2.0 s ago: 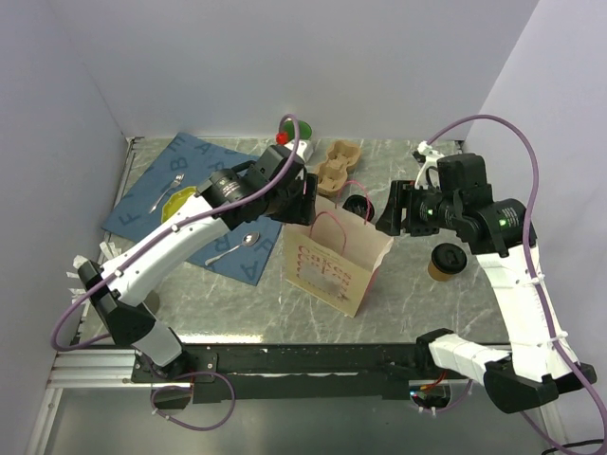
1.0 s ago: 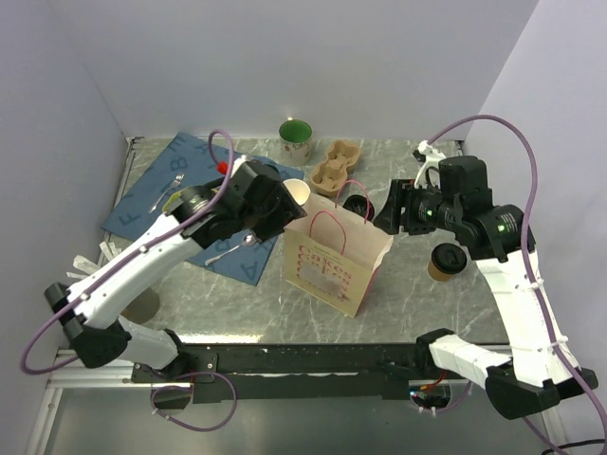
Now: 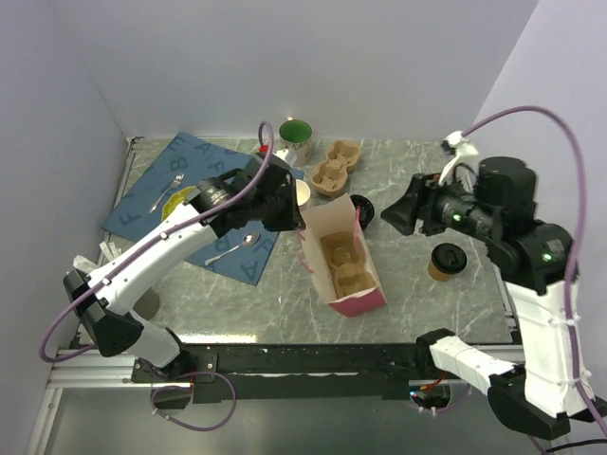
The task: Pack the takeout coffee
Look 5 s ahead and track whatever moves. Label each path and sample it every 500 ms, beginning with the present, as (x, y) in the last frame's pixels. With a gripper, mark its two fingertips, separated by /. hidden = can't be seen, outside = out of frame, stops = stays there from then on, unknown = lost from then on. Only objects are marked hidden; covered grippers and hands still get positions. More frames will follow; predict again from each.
paper bag with pink handles: (342, 257) (301, 247) (296, 255) (316, 245) (322, 242) (322, 242) (319, 240) (319, 257) (319, 263) stops
brown pulp cup carrier: (347, 265) (303, 243) (301, 256) hidden hidden hidden hidden hidden (318, 278) stops
robot's left gripper: (303, 225)/(303, 225) (302, 194)/(302, 194) (314, 219)/(315, 219) (302, 187)/(329, 189) (247, 197)/(274, 190) (260, 213)/(281, 206) (275, 222)/(275, 222) (278, 235)/(282, 235) (254, 232)/(285, 233) stops
robot's right gripper: (383, 213)/(405, 209) (384, 195)/(408, 190) (361, 200)/(382, 196) (364, 220)/(384, 216) (378, 211)/(401, 209) (395, 214)/(420, 217) (437, 215)/(466, 228) (450, 239)/(476, 257) (446, 245)/(472, 263) (441, 251)/(468, 266) (440, 251)/(467, 264)

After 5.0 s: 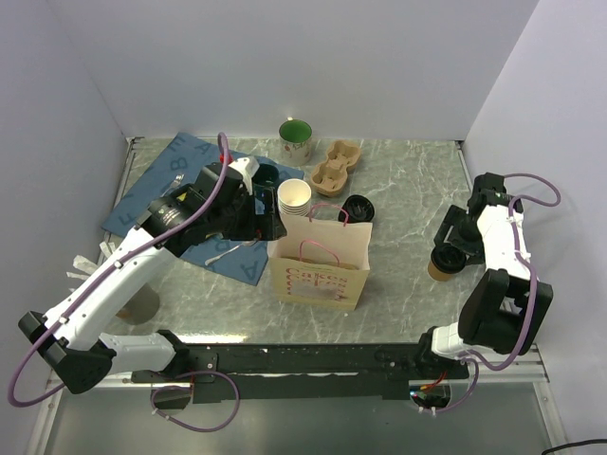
brown coffee cup with black lid: (446, 263) (446, 263) (446, 263) (446, 263) (447, 264) (441, 261) (420, 234) (395, 235) (393, 227) (396, 225) (398, 223)
robot's left gripper: (252, 232)/(285, 232) (253, 233)/(285, 233) (253, 233)/(286, 233) (254, 234)/(287, 234) (253, 234)/(286, 234) (257, 229)/(289, 230) (262, 226)/(289, 227) (261, 226)/(286, 227) (254, 228)/(281, 229) (244, 223)/(274, 222) (236, 199)/(266, 193)
robot's right gripper: (440, 251)/(466, 264) (441, 253)/(470, 266) (441, 247)/(470, 259) (440, 251)/(468, 261) (441, 254)/(466, 262) (435, 252)/(460, 259) (419, 203)/(447, 208) (412, 212)/(433, 212) (409, 232)/(438, 237) (391, 223)/(419, 224) (388, 224)/(412, 223)

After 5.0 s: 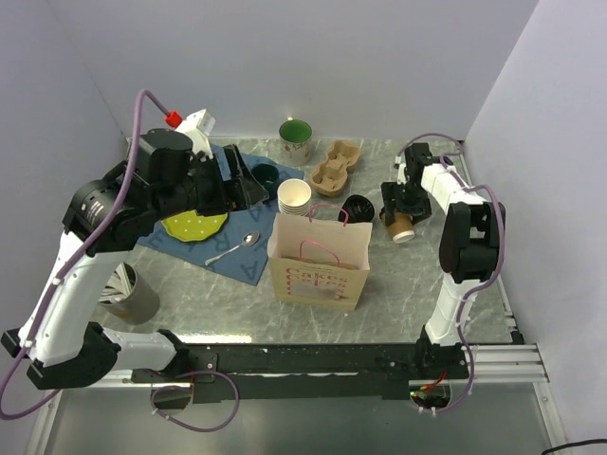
brown coffee cup with black lid: (398, 223) (405, 191) (375, 159) (353, 149) (343, 158) (345, 164) (343, 170) (342, 175) (334, 198) (331, 207) (329, 213)
robot's left gripper: (236, 199)/(266, 193) (237, 191)/(268, 184) (274, 165)/(301, 167) (317, 173)/(332, 184) (325, 171)/(337, 183) (336, 176)/(344, 188) (339, 187)/(347, 198) (339, 194)/(345, 202) (325, 209)/(332, 224) (314, 228)/(319, 245) (313, 231)/(318, 247)
robot's right gripper: (388, 224)/(412, 223) (395, 203)/(417, 205) (367, 140)/(385, 140) (345, 159)/(355, 159) (339, 166)/(346, 165) (343, 173)/(348, 169) (342, 179)/(347, 175) (342, 190)/(349, 184) (359, 213)/(371, 198) (349, 203)/(361, 194) (338, 196)/(350, 192)

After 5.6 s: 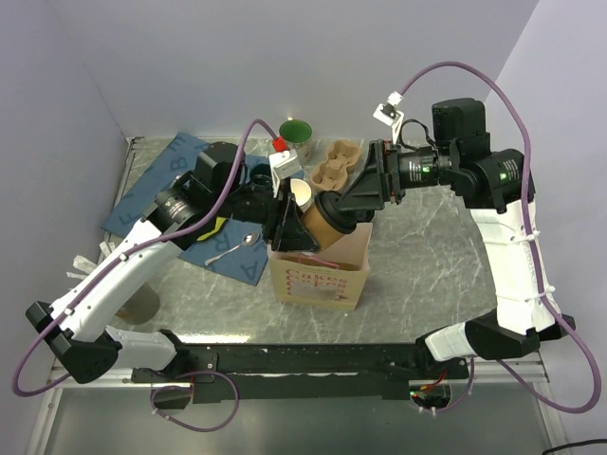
brown coffee cup with black lid: (327, 220) (326, 224) (325, 227) (325, 228) (325, 228) (328, 223) (340, 198) (353, 184) (340, 198) (328, 210) (329, 238)
robot's left gripper: (314, 231)/(319, 247) (312, 234)/(318, 249) (311, 238)/(315, 253) (310, 238)/(314, 255) (311, 239)/(315, 254) (308, 231)/(316, 253) (287, 208)/(306, 233) (262, 214)/(287, 223) (266, 222)/(281, 225) (279, 226)/(279, 226) (283, 236)/(283, 236)
robot's right gripper: (336, 206)/(348, 201) (334, 217)/(348, 210) (331, 219)/(344, 211) (327, 218)/(339, 211) (326, 221)/(340, 212) (328, 220)/(339, 212) (353, 184)/(367, 184) (365, 177)/(383, 174) (357, 187)/(377, 177) (338, 208)/(356, 192) (327, 245)/(346, 222)

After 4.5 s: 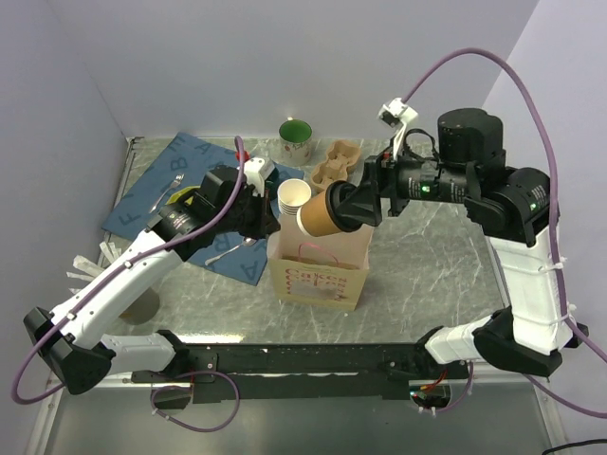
paper bag with pink handles: (319, 263) (318, 264) (318, 268) (321, 278) (321, 283) (323, 286) (333, 286) (327, 284) (326, 287) stops
brown coffee cup with black lid: (328, 210) (329, 238) (330, 263) (321, 281) hidden hidden hidden hidden hidden hidden hidden
robot's left gripper: (279, 226)/(279, 226) (283, 236)/(283, 236) (270, 233)/(287, 243) (242, 247)/(262, 255) (250, 265)/(267, 275) (274, 271)/(280, 275) (290, 258)/(290, 258) (280, 270)/(280, 270) (264, 270)/(277, 282) (265, 280)/(274, 288) (272, 282)/(273, 283)
robot's right gripper: (338, 208)/(356, 192) (327, 245)/(346, 222) (332, 260)/(349, 233) (313, 295)/(330, 266) (305, 298)/(326, 272) (305, 300)/(327, 275) (323, 293)/(345, 269) (333, 293)/(353, 267) (317, 312)/(335, 286) (312, 315)/(332, 291) (310, 314)/(332, 291)

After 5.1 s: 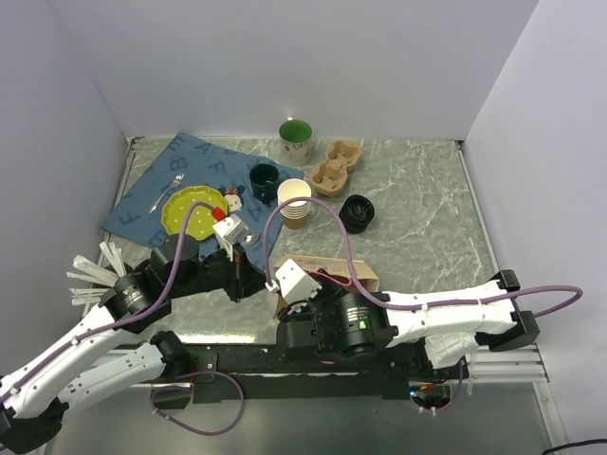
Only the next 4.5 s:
paper bag with pink handles: (325, 289) (326, 292) (328, 296) (329, 294) (329, 292) (330, 291) (329, 290) (325, 286) (322, 282) (321, 277)
robot's left gripper: (274, 280)/(274, 280) (278, 282)/(278, 282) (279, 274)/(286, 289) (282, 285)/(282, 285) (284, 282)/(284, 282) (285, 284)/(285, 284) (272, 278)/(282, 291) (279, 283)/(279, 283) stops
robot's right gripper: (311, 313)/(332, 290) (333, 298)/(351, 272) (336, 299)/(349, 273) (330, 302)/(341, 276) (341, 303)/(347, 277) (344, 299)/(348, 272) (339, 301)/(343, 274) (339, 298)/(345, 272) (346, 292)/(352, 266) (340, 278)/(346, 254)

